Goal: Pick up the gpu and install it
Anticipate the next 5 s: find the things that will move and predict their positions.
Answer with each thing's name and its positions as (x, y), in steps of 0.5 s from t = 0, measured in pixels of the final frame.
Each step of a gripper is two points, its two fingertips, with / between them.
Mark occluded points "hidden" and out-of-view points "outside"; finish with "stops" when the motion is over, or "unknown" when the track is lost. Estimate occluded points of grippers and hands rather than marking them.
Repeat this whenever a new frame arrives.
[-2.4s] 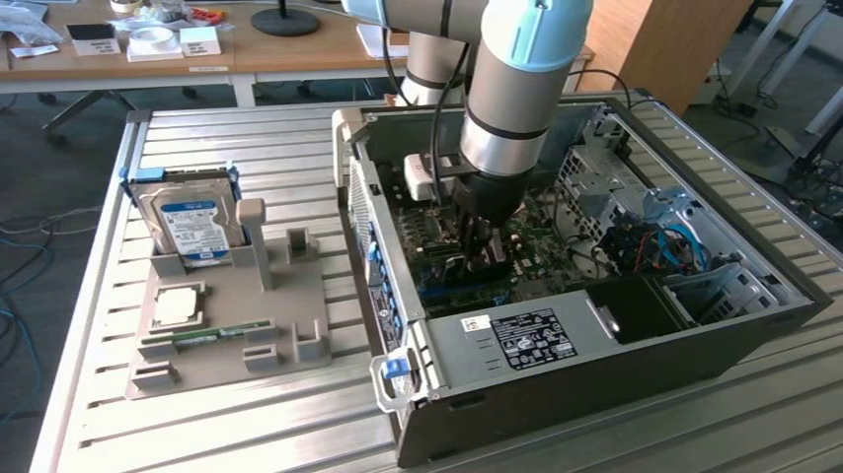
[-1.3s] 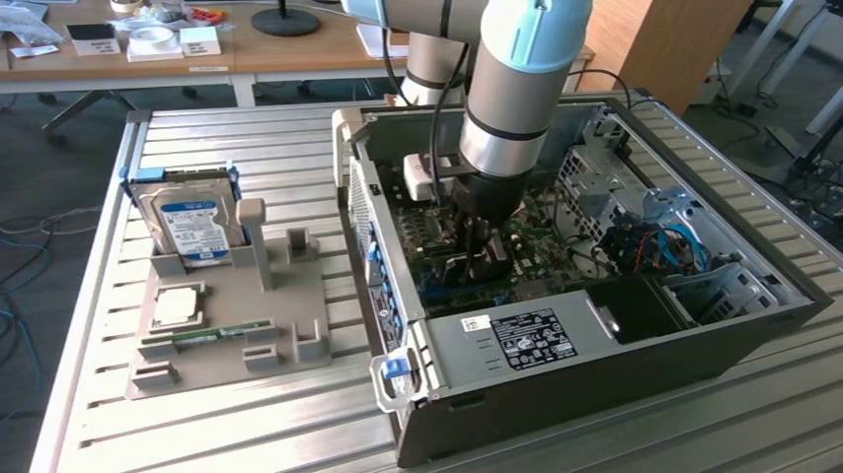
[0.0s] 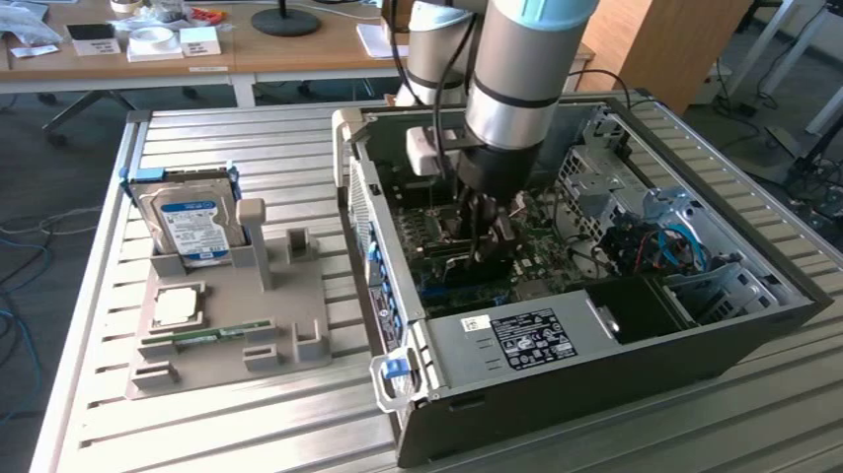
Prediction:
gripper: (465, 242)/(476, 269) (467, 234)/(478, 261) (469, 225)/(481, 252) (471, 217)/(483, 244) (473, 211)/(485, 238) (473, 211)/(485, 238) stops

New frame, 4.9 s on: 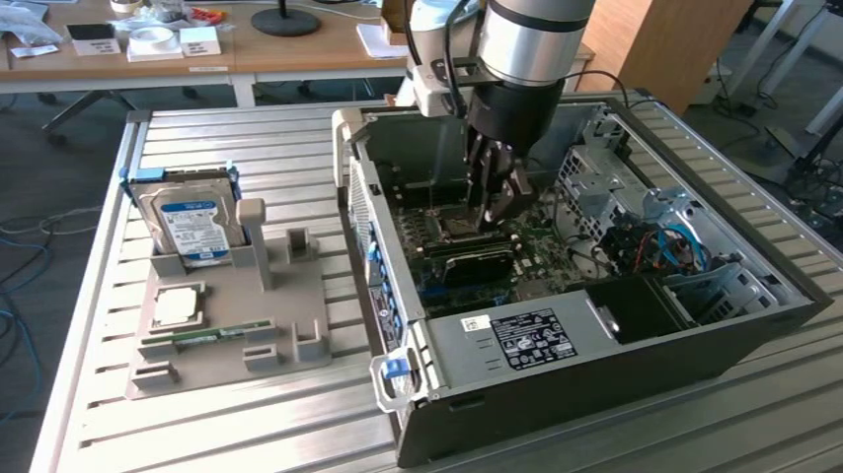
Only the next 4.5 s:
gripper: (474, 206)/(486, 233) (477, 213)/(483, 228) (479, 219)/(480, 222) (480, 220)/(480, 220) (479, 221)/(480, 221) (478, 226)/(478, 226) (476, 225)/(476, 225) (475, 229)/(475, 229) stops

